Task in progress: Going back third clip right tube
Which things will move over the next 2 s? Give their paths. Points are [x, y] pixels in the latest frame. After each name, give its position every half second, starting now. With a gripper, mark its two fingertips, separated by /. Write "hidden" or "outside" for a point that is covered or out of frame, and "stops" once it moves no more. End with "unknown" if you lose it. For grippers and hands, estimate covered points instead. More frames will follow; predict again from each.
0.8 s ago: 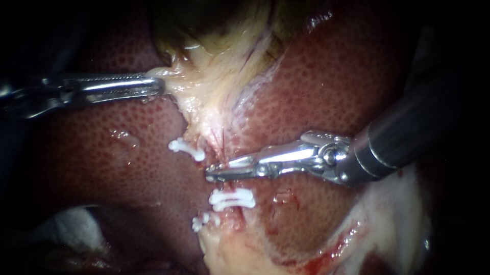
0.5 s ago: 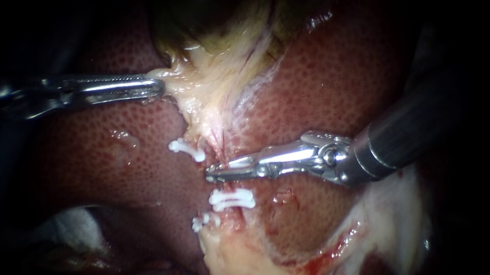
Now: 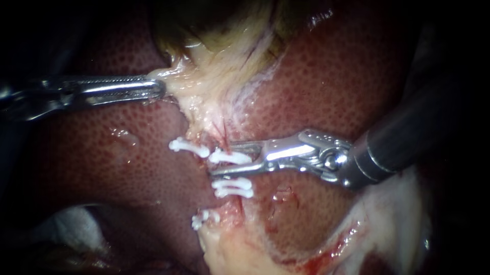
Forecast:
white surgical clip: [230, 157] [230, 156] [231, 158] [234, 159] [247, 160]
left gripper: [165, 84]/[165, 93] [165, 85]/[165, 94] [165, 86]/[165, 95] [174, 90]/[174, 99] [206, 107]/[206, 115]
right gripper: [222, 146]/[210, 175] [231, 141]/[219, 167] [267, 137]/[262, 169] [295, 133]/[296, 171] [296, 134]/[297, 172]

